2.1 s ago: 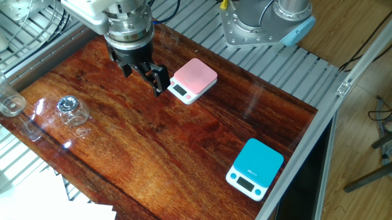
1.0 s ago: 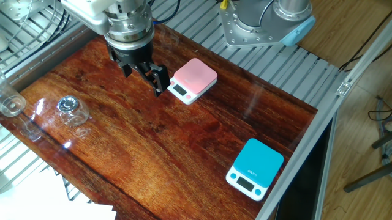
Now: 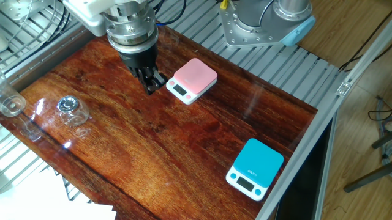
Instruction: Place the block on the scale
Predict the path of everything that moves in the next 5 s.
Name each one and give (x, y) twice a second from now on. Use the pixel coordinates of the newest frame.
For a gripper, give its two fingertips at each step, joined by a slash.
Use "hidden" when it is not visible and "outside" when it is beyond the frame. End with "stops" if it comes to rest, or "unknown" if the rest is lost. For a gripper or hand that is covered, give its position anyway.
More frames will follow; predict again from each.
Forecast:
gripper: (151, 90)/(151, 89) (150, 89)/(150, 88) (149, 85)/(149, 84) (149, 81)/(148, 81) (149, 81)/(148, 81) (147, 84)/(133, 78) (119, 73)/(100, 69) (102, 71)/(83, 65) (93, 72)/(72, 67) (80, 88)/(59, 84) (79, 91)/(59, 86)

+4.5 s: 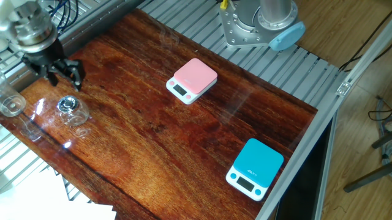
glass jar with metal lid: (73, 111) (73, 111) (73, 111) (73, 111) (73, 111) (73, 111) (72, 110) (70, 106) (77, 95) (77, 97) (83, 94)
gripper: (81, 88)/(59, 84) (79, 91)/(59, 86) (79, 95)/(58, 90) (79, 103)/(57, 98) (79, 107)/(57, 102) (79, 109)/(58, 104) (77, 109)/(61, 105) (71, 106)/(62, 104) (74, 94)/(69, 91) (78, 90)/(73, 88) (78, 92)/(73, 90)

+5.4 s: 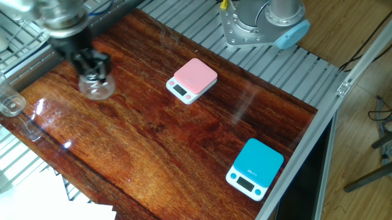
glass jar with metal lid: (96, 84) (116, 78) (132, 73) (148, 64) (162, 56) (173, 48) (181, 42) (182, 44) (184, 45) (187, 47) (190, 48)
gripper: (94, 78)/(90, 76) (114, 71)/(112, 70) (124, 72)/(122, 71) (148, 53)/(147, 53) (160, 50)/(159, 50) (170, 41)/(170, 40) (180, 32)/(179, 32) (182, 37)/(180, 36) (182, 37)/(182, 37) (188, 40)/(187, 40) (189, 42)/(188, 42)

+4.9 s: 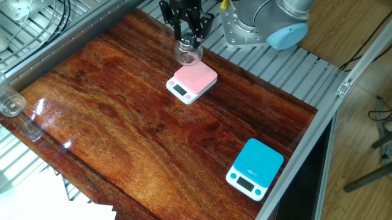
glass jar with metal lid: (189, 50) (194, 43) (194, 49) (193, 56) (193, 61) (193, 64) (194, 64) stops
gripper: (189, 43)/(188, 42) (194, 37)/(194, 37) (194, 44)/(194, 44) (193, 52)/(193, 52) (193, 56)/(192, 56) (193, 59)/(193, 58) (194, 60)/(193, 59) (197, 64)/(189, 60) (201, 64)/(186, 58) (203, 63)/(185, 57) (204, 64)/(185, 58)

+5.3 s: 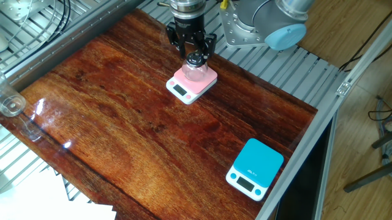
gripper: (204, 62)/(185, 56) (197, 51)/(186, 47) (174, 55)/(174, 54) (171, 55)/(171, 55) (167, 54)/(167, 53) (151, 57)/(151, 57) (145, 60)/(144, 59) (157, 50)/(156, 50) (166, 44)/(165, 44) stops

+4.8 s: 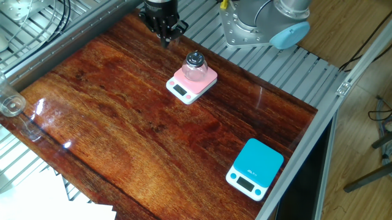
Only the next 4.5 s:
gripper: (166, 43)/(166, 43) (166, 44)/(166, 43) (164, 45)/(163, 45) (151, 54)/(151, 54) (141, 69)/(141, 68) (141, 72)/(140, 72) (137, 81)/(137, 81) (131, 93)/(131, 93) (123, 94)/(123, 94) (122, 91)/(122, 90)

